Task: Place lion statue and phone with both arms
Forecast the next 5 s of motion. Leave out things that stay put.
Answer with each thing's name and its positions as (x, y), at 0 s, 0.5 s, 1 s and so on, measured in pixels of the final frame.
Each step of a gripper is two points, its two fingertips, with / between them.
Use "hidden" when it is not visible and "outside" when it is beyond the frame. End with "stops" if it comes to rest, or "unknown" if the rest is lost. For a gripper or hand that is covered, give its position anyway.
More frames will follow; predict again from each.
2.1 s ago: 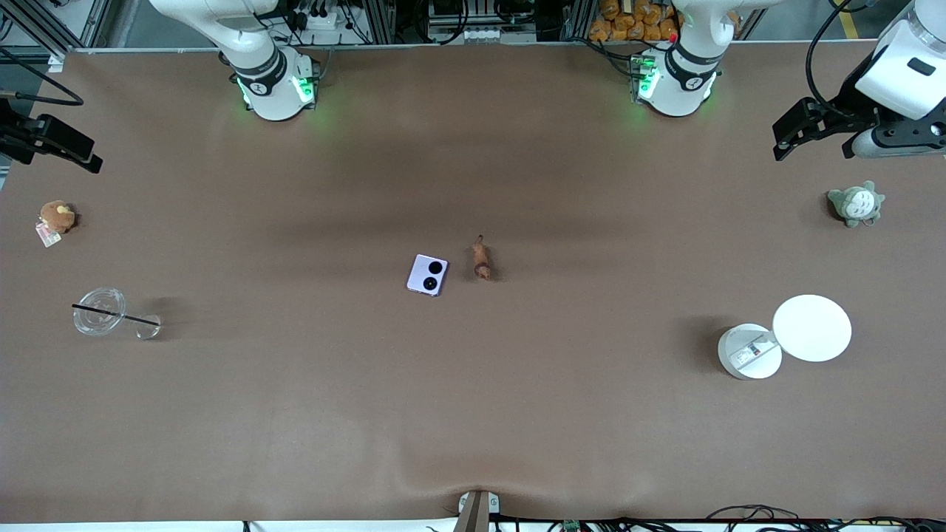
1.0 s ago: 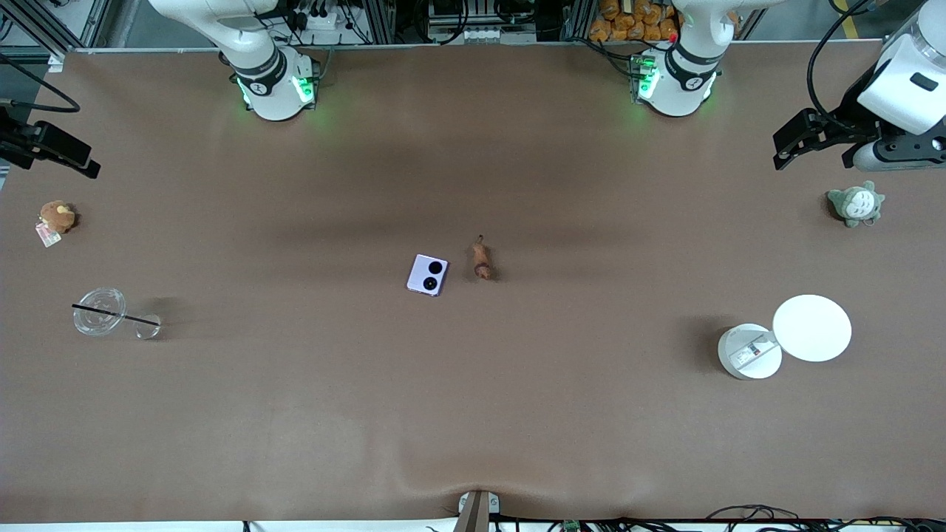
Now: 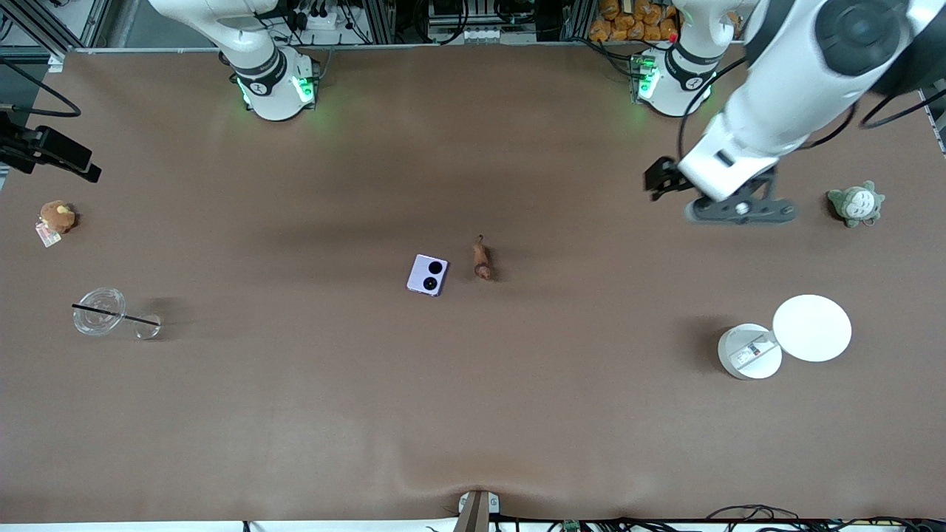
brown lion statue: (482, 259) (482, 259) hidden hidden hidden hidden hidden hidden hidden (695, 333) (701, 337)
robot's left gripper: (653, 199)/(709, 200) (552, 232)/(601, 230) (485, 257)/(528, 249) (462, 275)/(502, 267) (463, 275)/(499, 268) (476, 276)/(491, 273) (497, 300)/(513, 297) (577, 336)/(596, 336) (658, 350)/(677, 352) (682, 351)/(699, 353) (692, 357)/(710, 359)
robot's right gripper: (36, 168)/(96, 176) (36, 168)/(97, 176) (37, 169)/(98, 176) (37, 169)/(98, 176) (38, 169)/(99, 176) (39, 169)/(99, 176) (88, 178)/(147, 182) (150, 184)/(207, 181) (281, 234)/(329, 238) (357, 256)/(400, 261) (400, 276)/(439, 279)

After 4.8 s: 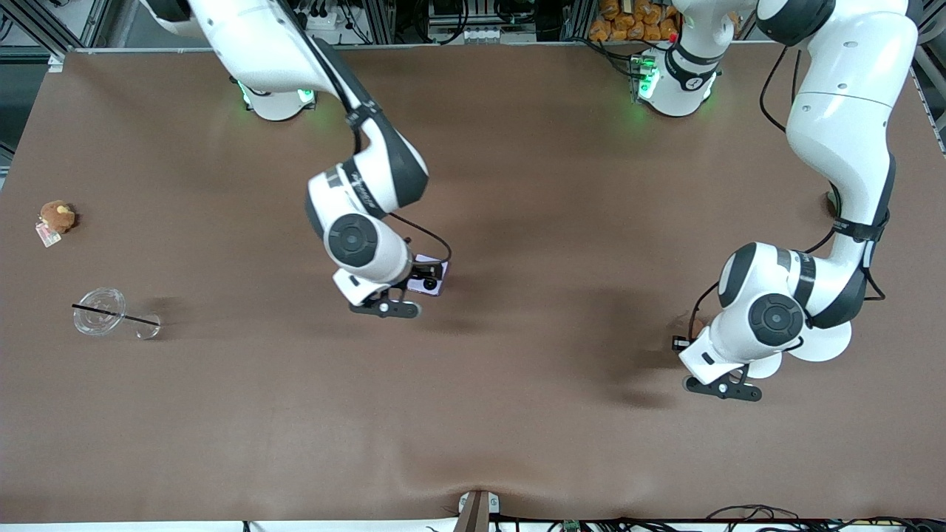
lavender flip phone: (427, 275) (427, 275) (427, 275) (427, 275) (426, 277) (424, 279) (390, 299) (315, 320) (217, 329) (203, 330) (197, 328)
robot's left gripper: (687, 356)/(705, 358) (698, 359)/(715, 362) (694, 358)/(723, 363) (684, 355)/(729, 363) (690, 337)/(740, 348) (729, 270)/(792, 278) (775, 219)/(846, 221) (827, 170)/(894, 169) (824, 164)/(891, 164) (828, 156)/(894, 155) (826, 156)/(892, 154)
robot's right gripper: (391, 272)/(432, 275) (405, 278)/(443, 283) (405, 277)/(442, 283) (405, 275)/(442, 280) (407, 273)/(443, 279) (412, 273)/(443, 279) (373, 296)/(405, 304) (297, 319)/(330, 328) (202, 328)/(235, 335) (175, 333)/(206, 337) (185, 327)/(215, 329)

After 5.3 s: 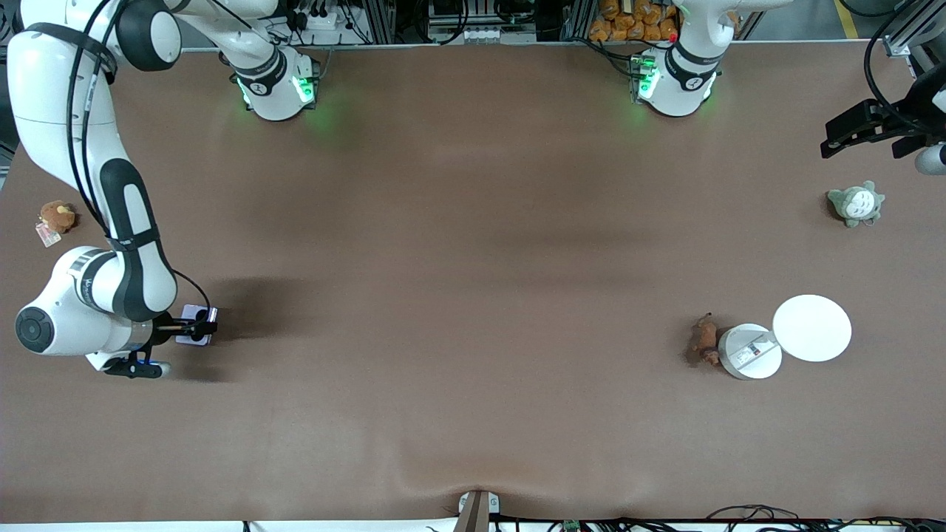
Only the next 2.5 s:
robot's right gripper: (182, 325)/(212, 327) (182, 322)/(217, 324) (172, 336)/(210, 335) (112, 334)/(160, 328) (35, 237)/(107, 227) (25, 168)/(86, 170)

